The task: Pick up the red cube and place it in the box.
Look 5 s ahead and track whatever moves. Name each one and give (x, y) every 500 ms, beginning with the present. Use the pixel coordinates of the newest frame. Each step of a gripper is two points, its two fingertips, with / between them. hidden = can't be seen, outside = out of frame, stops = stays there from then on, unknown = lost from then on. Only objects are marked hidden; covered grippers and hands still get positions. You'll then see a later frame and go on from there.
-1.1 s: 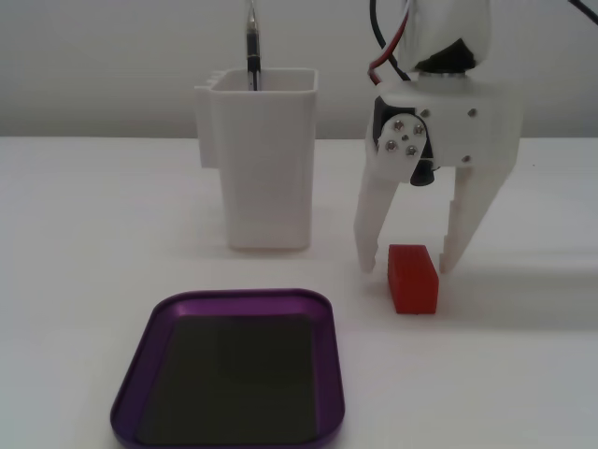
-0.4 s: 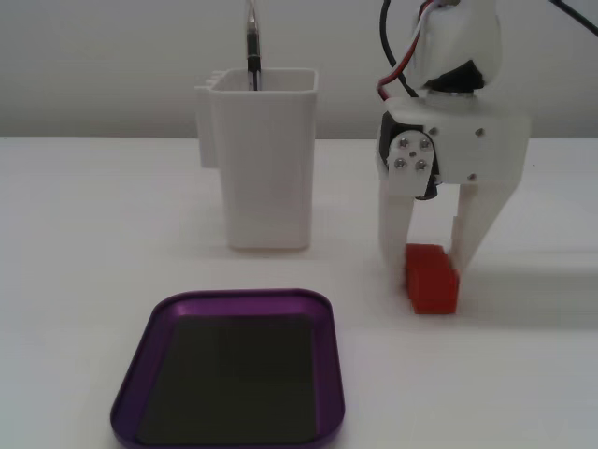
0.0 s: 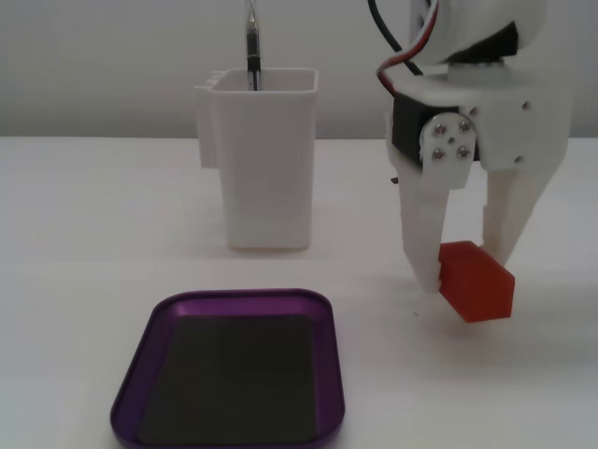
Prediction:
red block: (476, 282) (470, 220) (305, 302) (239, 319) (229, 341) (229, 359) stops
white robot gripper: (431, 291)/(492, 273) (414, 231)/(494, 210) (265, 303)/(340, 327) (209, 307)/(272, 341) (202, 326)/(270, 350) (206, 322)/(287, 342) (208, 123)/(340, 139) outside (459, 158)/(556, 190) (474, 230)/(559, 268) (473, 225)/(540, 270)

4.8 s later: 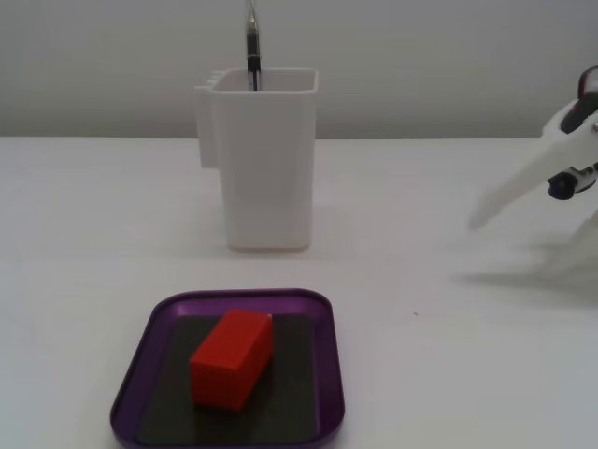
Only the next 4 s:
white robot gripper: (471, 227)/(541, 274) (478, 220)/(538, 261) (501, 230)/(536, 254) (523, 245)/(535, 254) stops

